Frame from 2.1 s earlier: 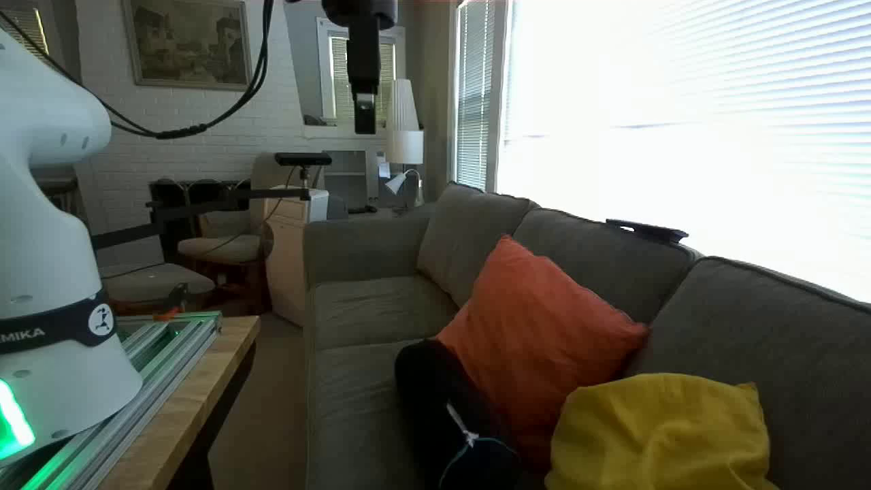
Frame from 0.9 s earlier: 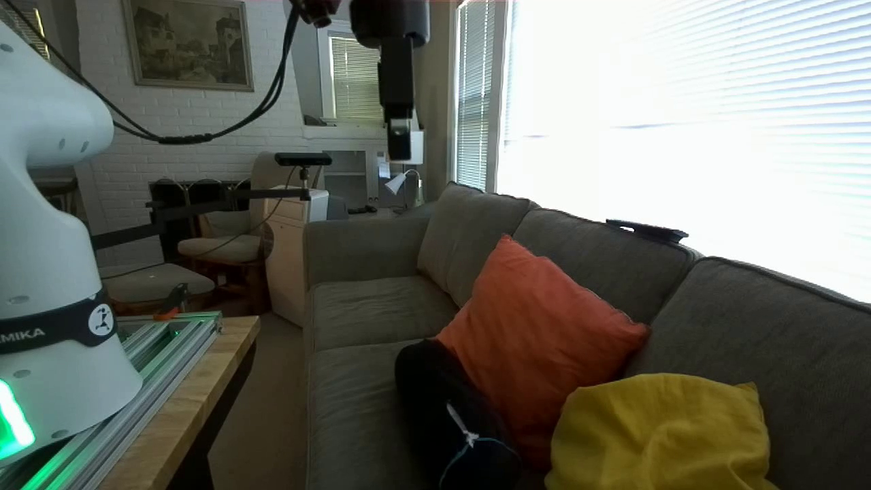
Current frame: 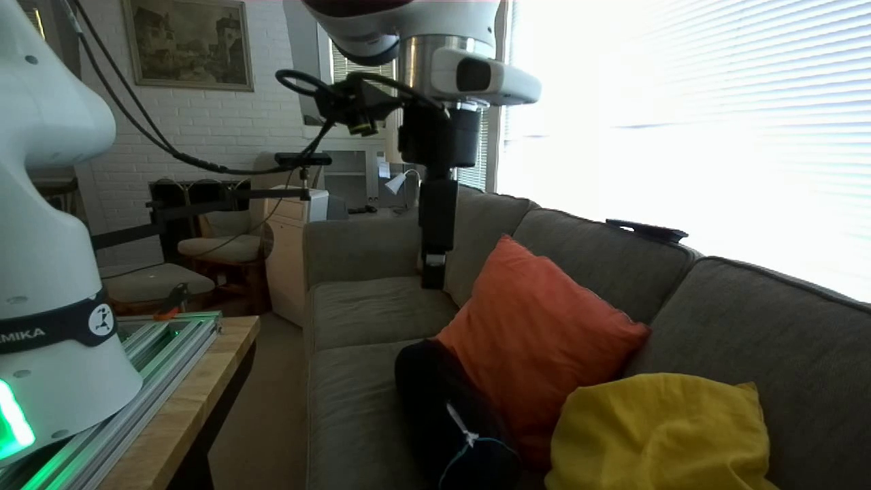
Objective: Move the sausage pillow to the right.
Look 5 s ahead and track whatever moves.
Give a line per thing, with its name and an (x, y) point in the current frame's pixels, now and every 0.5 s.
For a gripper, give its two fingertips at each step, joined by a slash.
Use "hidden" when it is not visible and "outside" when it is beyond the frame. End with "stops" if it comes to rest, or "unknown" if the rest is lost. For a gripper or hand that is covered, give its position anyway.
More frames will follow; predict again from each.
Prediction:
gripper: (434, 287)/(431, 262) (436, 297)/(434, 271) (466, 402)/(451, 357) (460, 459)/(441, 405) (468, 452)/(445, 401) (477, 455)/(448, 410) (485, 467)/(457, 421) (482, 479)/(457, 431) (476, 476)/(464, 451) (481, 460)/(477, 453) (478, 432)/(474, 427)

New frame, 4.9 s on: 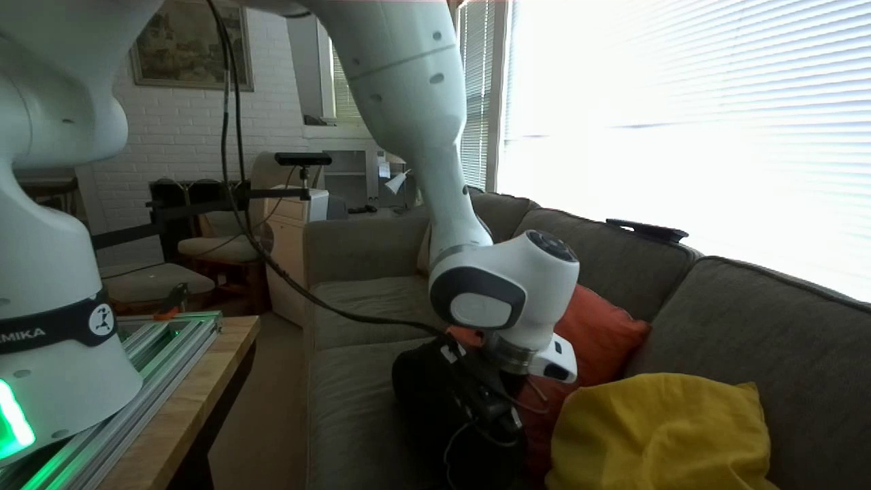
navy sausage pillow with teal piping: (457, 421) (464, 418) (504, 380) (544, 366) (587, 394) (639, 460) (683, 485) (700, 486) (708, 479) (712, 471) (712, 471)
orange square cushion: (533, 350) (531, 369) (525, 377) stops
gripper: (479, 437)/(475, 432) (481, 395)/(476, 391) (506, 326)/(499, 323) (528, 253)/(519, 253) (565, 254)/(554, 259) (618, 393)/(601, 395) outside outside (764, 443)/(684, 428) (728, 368)/(663, 349) (556, 359)/(521, 334)

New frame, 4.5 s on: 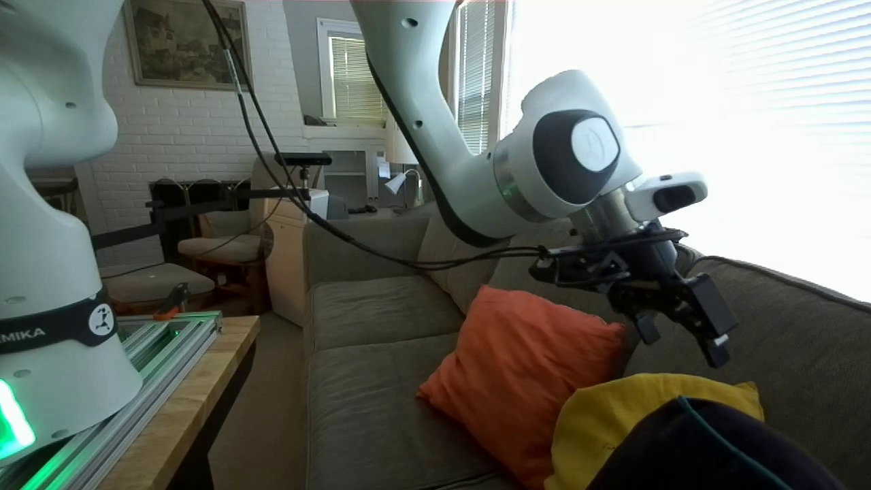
gripper: (718, 363)/(655, 344) (549, 364)/(514, 338) (530, 455)/(487, 417) outside/(467, 460) outside/(467, 476) outside outside outside outside outside outside

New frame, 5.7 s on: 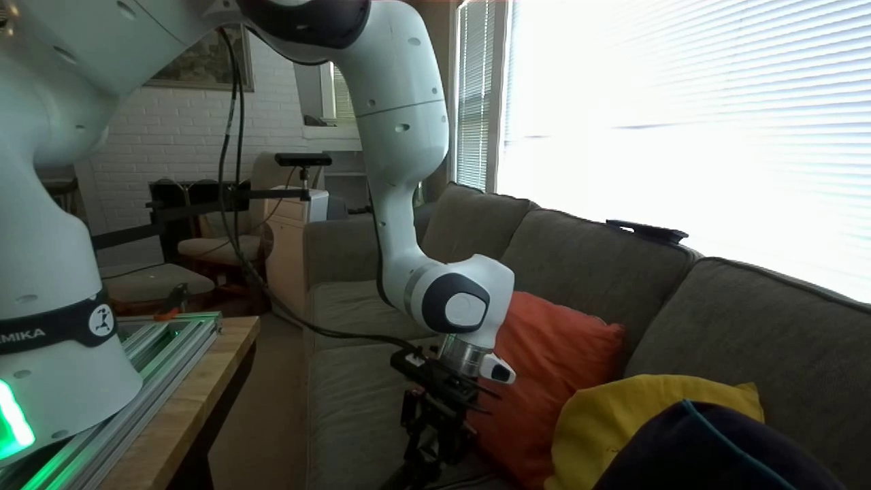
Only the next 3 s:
black remote control: (400, 486) (389, 472) (381, 464) (378, 455) (394, 456) (409, 458) (412, 459)
gripper: (434, 478)/(411, 459) (422, 454)/(401, 438) (408, 447)/(388, 434) (407, 433)/(390, 420) (422, 433)/(404, 420) (441, 433)/(416, 415) (436, 432)/(405, 411)

